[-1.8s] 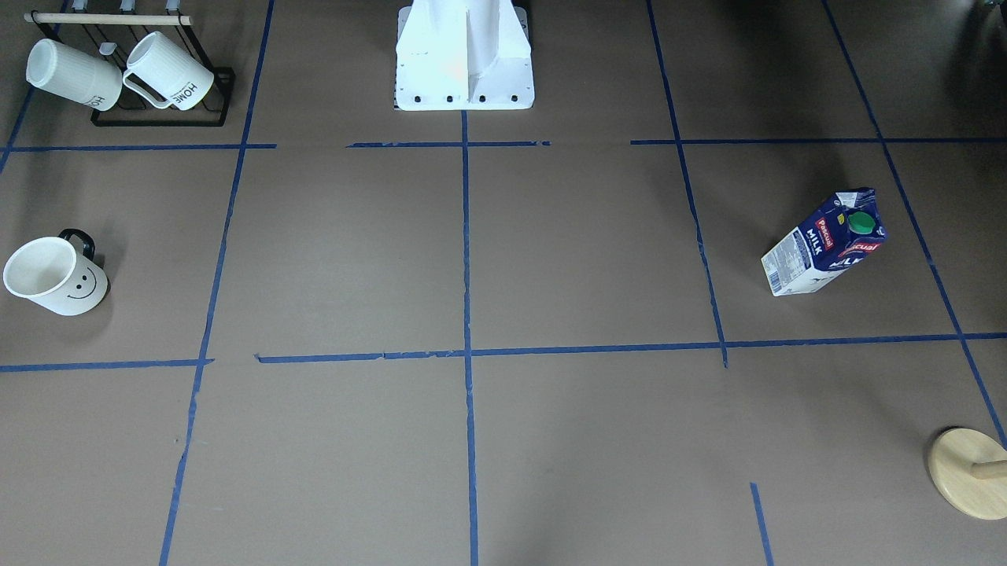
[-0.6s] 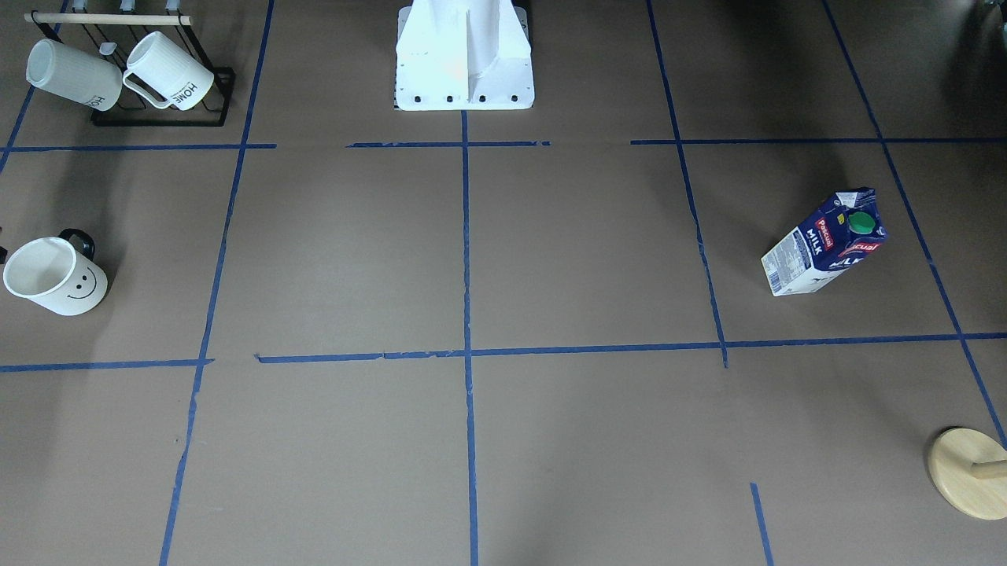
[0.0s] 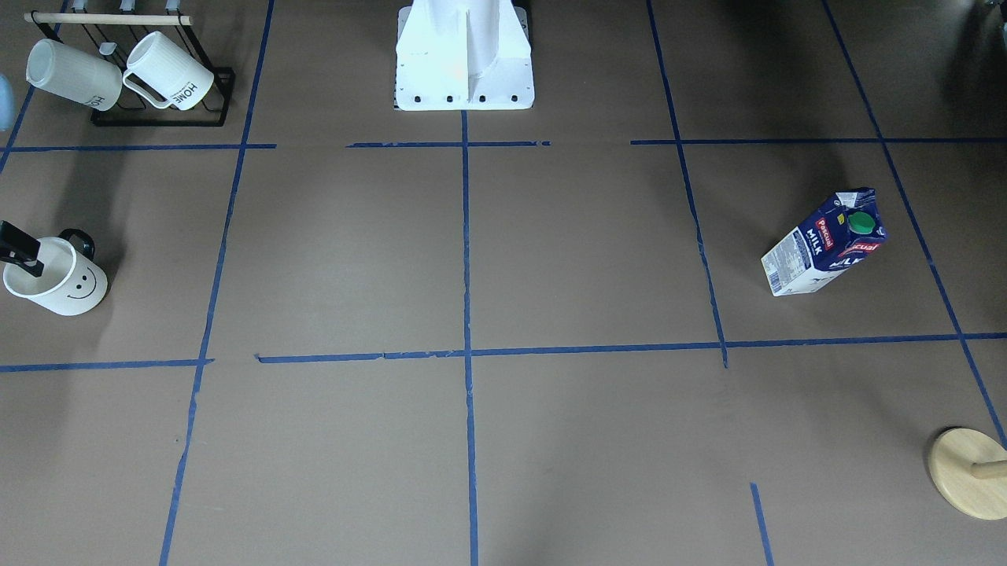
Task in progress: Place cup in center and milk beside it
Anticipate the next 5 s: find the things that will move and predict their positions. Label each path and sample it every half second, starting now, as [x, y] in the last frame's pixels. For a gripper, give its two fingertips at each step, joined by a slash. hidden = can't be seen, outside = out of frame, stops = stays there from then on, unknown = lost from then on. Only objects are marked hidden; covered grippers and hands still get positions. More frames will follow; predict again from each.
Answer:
white smiley mug with black handle: [57, 274] [72, 278] [87, 283] [134, 288] [311, 298] [428, 293] [438, 290] stops
robot's left gripper: outside outside outside outside outside outside outside outside outside outside outside/[1005, 203]
robot's right gripper: [46, 276]/outside [60, 283]/[14, 286] [47, 286]/[44, 286] [113, 310]/[110, 310] [289, 313]/[286, 312] [405, 308]/[402, 307] [425, 298]/[421, 297] [436, 298]/[414, 297] [418, 309]/[354, 308] [243, 312]/[163, 321] outside

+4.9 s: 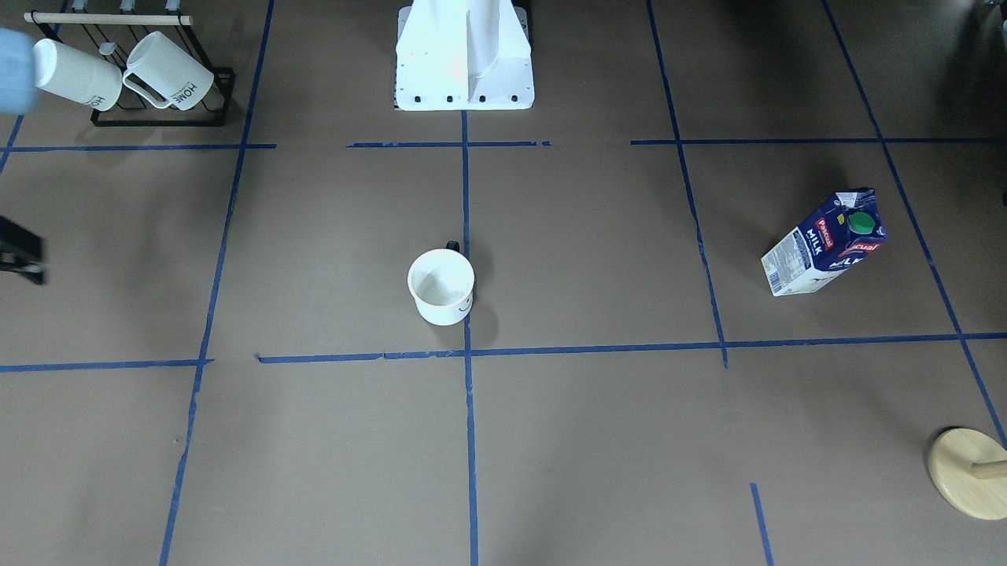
blue and white milk carton: [823, 244] [823, 244] [823, 244] [821, 245] [818, 247] [815, 250] [776, 254] [679, 261] [581, 269] [510, 274] [500, 275]
robot's left gripper: outside outside/[994, 199] [980, 201]/[918, 196] [907, 200]/[848, 198] [884, 210]/[826, 208] [875, 229]/[820, 228] [841, 242]/[816, 242] [744, 242]/[715, 243] [567, 248]/[538, 249] [516, 265]/[488, 265] [530, 263]/[473, 263]
robot's right gripper: [20, 280]/outside outside outside stops

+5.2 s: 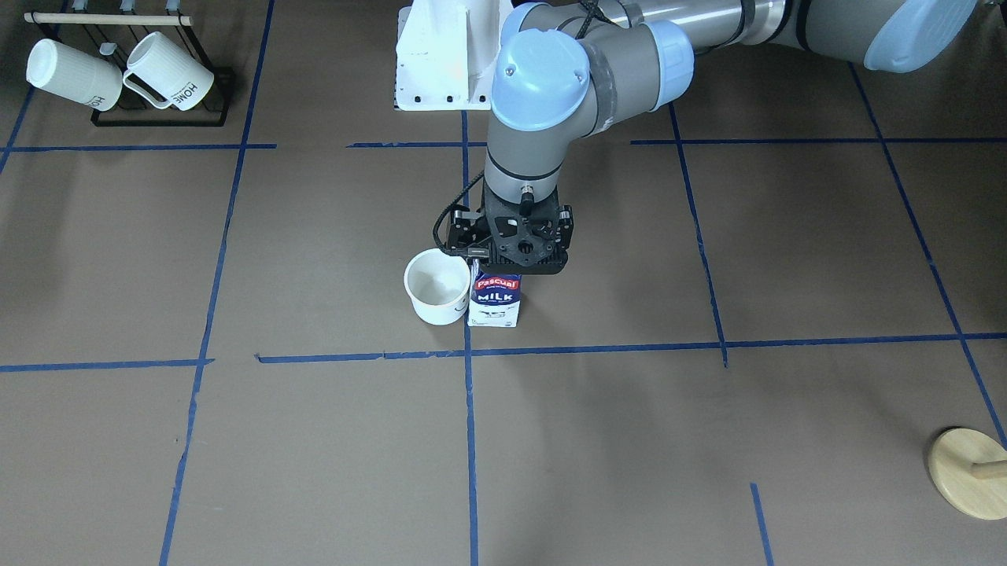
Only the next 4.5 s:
robot's left gripper: [540, 259]/[474, 259] [624, 246]/[552, 242] [842, 249]/[769, 233] outside/[946, 198] outside/[981, 167] outside/[1005, 160] stops

